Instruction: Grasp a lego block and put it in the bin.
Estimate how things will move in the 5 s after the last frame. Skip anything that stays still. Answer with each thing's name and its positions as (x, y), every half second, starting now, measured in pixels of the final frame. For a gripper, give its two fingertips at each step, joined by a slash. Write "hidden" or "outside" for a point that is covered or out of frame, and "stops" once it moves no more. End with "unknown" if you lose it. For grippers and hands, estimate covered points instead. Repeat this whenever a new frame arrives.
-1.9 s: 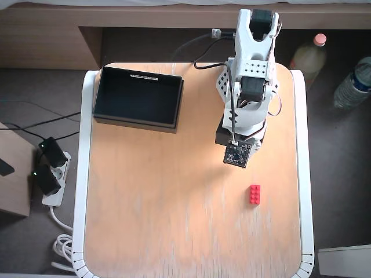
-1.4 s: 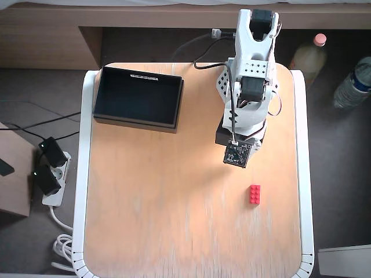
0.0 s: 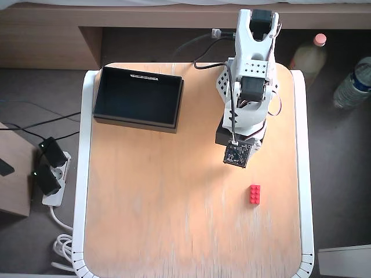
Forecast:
white robot gripper: (235, 156)/(241, 158) (235, 156)/(241, 158) (233, 160)/(244, 160) (233, 160)/(249, 160) (237, 152)/(254, 152) (238, 162)/(257, 163) (240, 171)/(259, 173) (242, 180)/(261, 182) (244, 188)/(262, 190) (246, 192)/(262, 193) (250, 194)/(260, 194)

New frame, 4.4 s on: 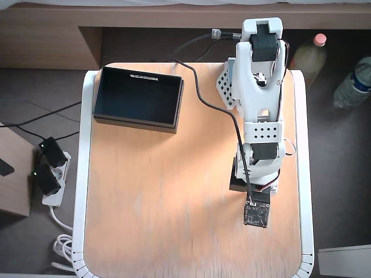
red lego block: hidden hidden hidden hidden hidden (147, 115) (142, 92) (133, 87) (134, 91) (143, 108) (150, 117)
white robot gripper: (245, 192)/(262, 193) (250, 194)/(260, 195) (249, 193)/(260, 194) (232, 179)/(242, 182) (191, 157)/(199, 162) (154, 117)/(159, 126) (142, 88)/(144, 97) (135, 83)/(136, 93) (136, 86)/(137, 96) (137, 84)/(138, 100) (131, 84)/(132, 100)

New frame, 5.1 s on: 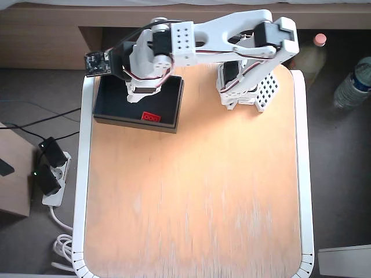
white robot gripper: (129, 84)/(130, 100) (126, 110)/(129, 119) (167, 130)/(172, 136) (209, 149)/(215, 152) (233, 163)/(239, 164) (235, 158)/(241, 159) stops

